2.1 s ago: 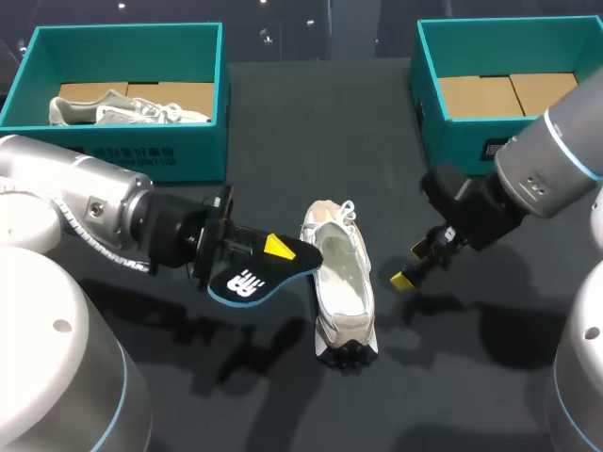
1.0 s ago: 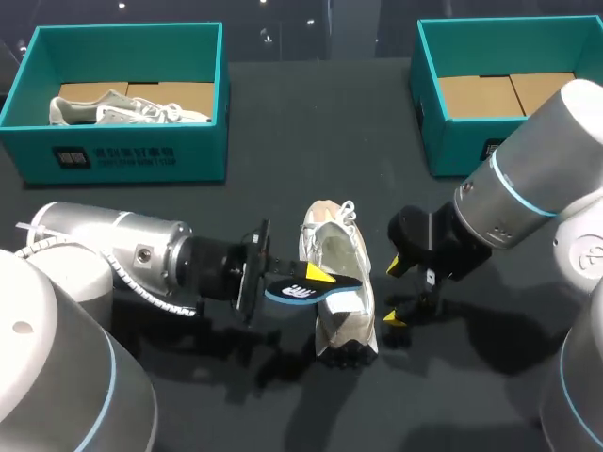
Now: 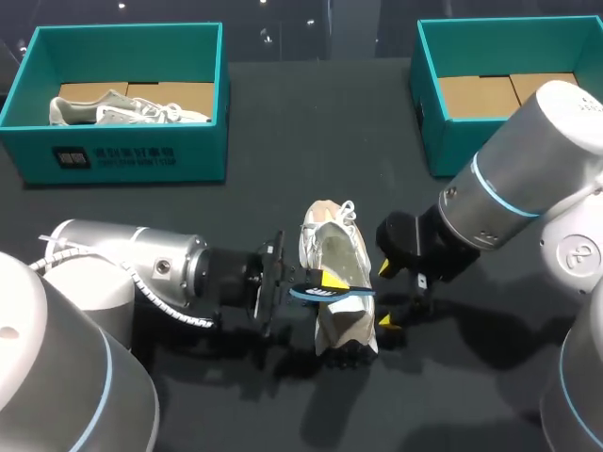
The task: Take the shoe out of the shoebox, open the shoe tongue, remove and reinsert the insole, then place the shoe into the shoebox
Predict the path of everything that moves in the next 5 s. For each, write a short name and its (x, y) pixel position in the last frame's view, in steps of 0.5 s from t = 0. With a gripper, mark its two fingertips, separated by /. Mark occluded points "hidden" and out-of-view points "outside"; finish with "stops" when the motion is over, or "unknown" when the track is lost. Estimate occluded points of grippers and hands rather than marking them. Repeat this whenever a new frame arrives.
black insole with blue edge: (331, 290) (332, 291) (334, 294) (339, 289) (338, 286) (333, 283) (334, 282) (338, 284) (343, 294) (344, 289) (338, 273)
robot's left gripper: (349, 293)/(348, 296) (348, 293)/(347, 297) (351, 297)/(351, 300) (358, 291)/(358, 294) (355, 289)/(355, 292) (344, 286)/(344, 289) (341, 285)/(341, 288) (346, 279)/(346, 290) (348, 280)/(347, 299) (355, 295)/(354, 299) (347, 285)/(347, 288)

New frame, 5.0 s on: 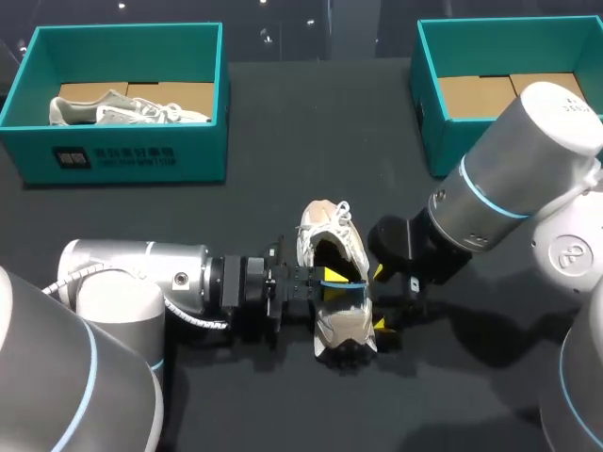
robot's left gripper: (347, 285)/(347, 288) (355, 273)/(354, 290) (354, 286)/(354, 293) (349, 285)/(349, 288) (358, 274)/(357, 295) (348, 297)/(348, 300) (357, 284)/(356, 293) (351, 294)/(350, 301) (354, 289)/(352, 298) (342, 280)/(336, 302) (316, 266)/(307, 288)
robot's right gripper: (379, 330)/(378, 286) (379, 330)/(378, 286) (379, 330)/(378, 286) (379, 330)/(378, 286) (379, 330)/(378, 286) (379, 330)/(378, 286) (379, 330)/(378, 286) (379, 330)/(378, 286) (379, 330)/(378, 286) (383, 330)/(383, 286) (425, 318)/(423, 275)

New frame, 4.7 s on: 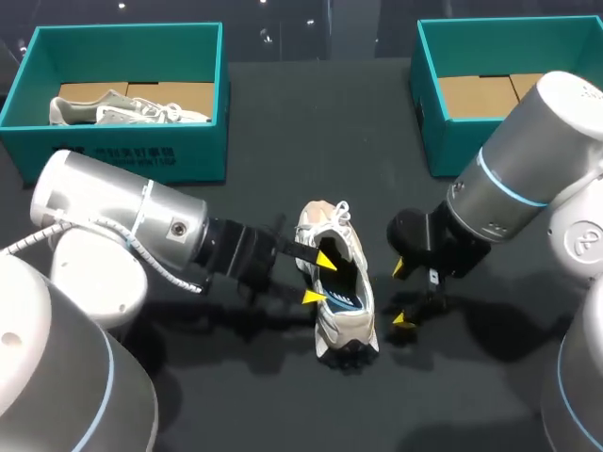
robot's left gripper: (333, 274)/(325, 297) (305, 257)/(295, 276) (272, 249)/(272, 249) (277, 247)/(277, 247) (307, 233)/(307, 233) (317, 253)/(316, 253) (328, 275)/(328, 275) (328, 291)/(328, 291) (333, 307)/(333, 307) (327, 300)/(327, 300) (329, 316)/(329, 316)
robot's right gripper: (398, 325)/(398, 283) (436, 316)/(434, 274) (441, 317)/(438, 274) (478, 311)/(476, 270) (484, 312)/(481, 270) stops

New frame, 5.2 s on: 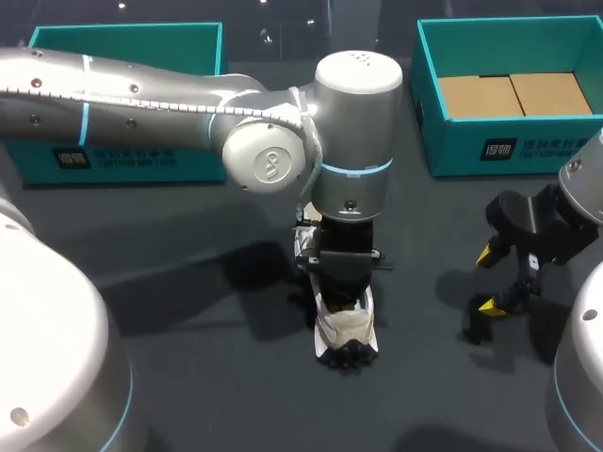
robot's left gripper: (339, 315)/(339, 315) (323, 313)/(323, 313) (347, 317)/(347, 317) (336, 325)/(336, 325) (353, 302)/(353, 302) (341, 285)/(337, 286) (356, 289)/(337, 291) (373, 282)/(323, 289) (372, 267)/(321, 276) (363, 271)/(323, 281) (360, 258)/(319, 274)

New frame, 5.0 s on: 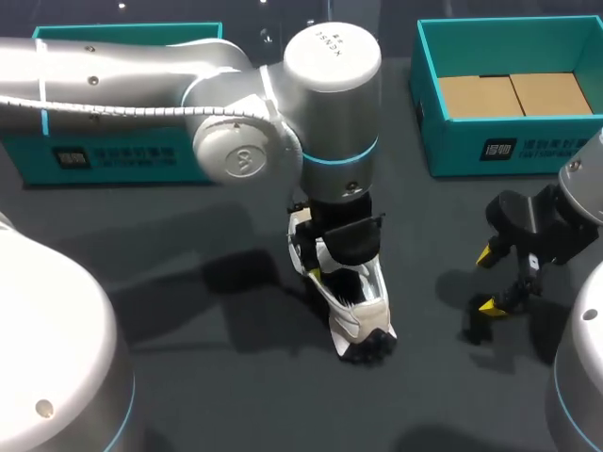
robot's left gripper: (360, 258)/(319, 274) (355, 231)/(317, 248) (342, 228)/(325, 235) (357, 267)/(339, 272) (359, 270)/(340, 276) (370, 252)/(336, 269) (362, 239)/(313, 268) (355, 246)/(322, 288) (360, 263)/(355, 311) (355, 280)/(380, 325) (366, 299)/(392, 344)

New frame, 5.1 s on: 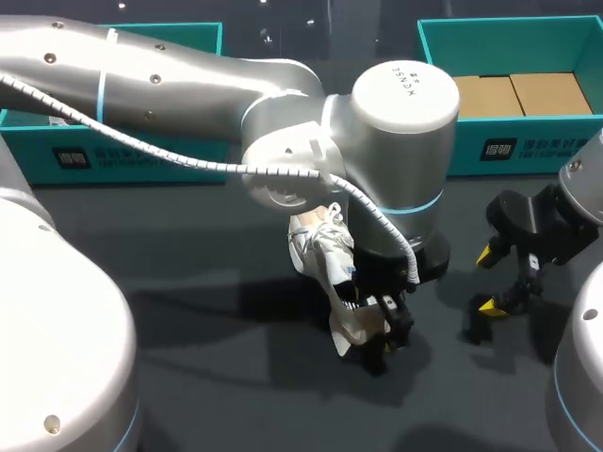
white and beige sneaker: (340, 282) (340, 282) (342, 278) (343, 275) (335, 248) (321, 205) (301, 156) (254, 86) (212, 53) (171, 21) (136, 11)
black insole with blue edge: (341, 283) (341, 283) (343, 281) (344, 278) (336, 252) (322, 210) (301, 160) (264, 98) hidden hidden hidden
robot's left gripper: (366, 302)/(392, 347) (366, 317)/(386, 359) (370, 330)/(385, 361) (373, 342)/(378, 351) (356, 311)/(359, 319) (332, 256)/(335, 264) (313, 222)/(315, 230) (270, 160)/(272, 168) (237, 129)/(238, 136) (168, 73)/(169, 79) (157, 64)/(158, 70)

